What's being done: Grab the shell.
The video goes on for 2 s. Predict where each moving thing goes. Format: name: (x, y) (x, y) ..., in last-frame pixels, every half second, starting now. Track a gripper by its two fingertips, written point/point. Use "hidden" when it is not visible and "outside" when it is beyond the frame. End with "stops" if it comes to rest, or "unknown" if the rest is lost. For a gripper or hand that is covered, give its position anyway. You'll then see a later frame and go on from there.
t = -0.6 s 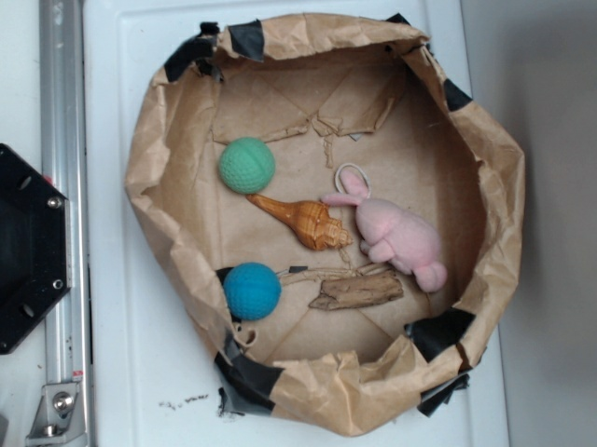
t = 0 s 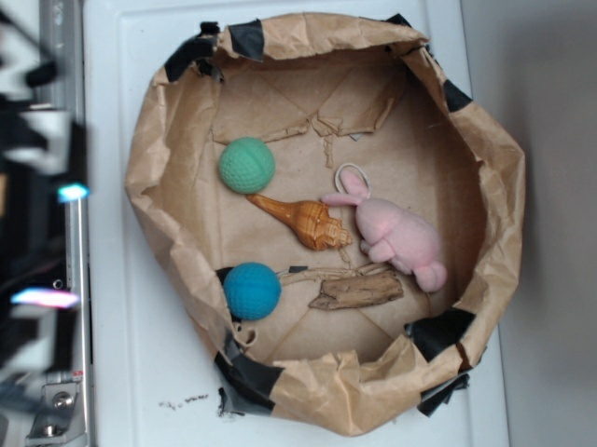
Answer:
black robot gripper: outside (302, 253)/(317, 183) (295, 261)/(312, 190) (306, 252)/(320, 193) (317, 244)/(328, 196)

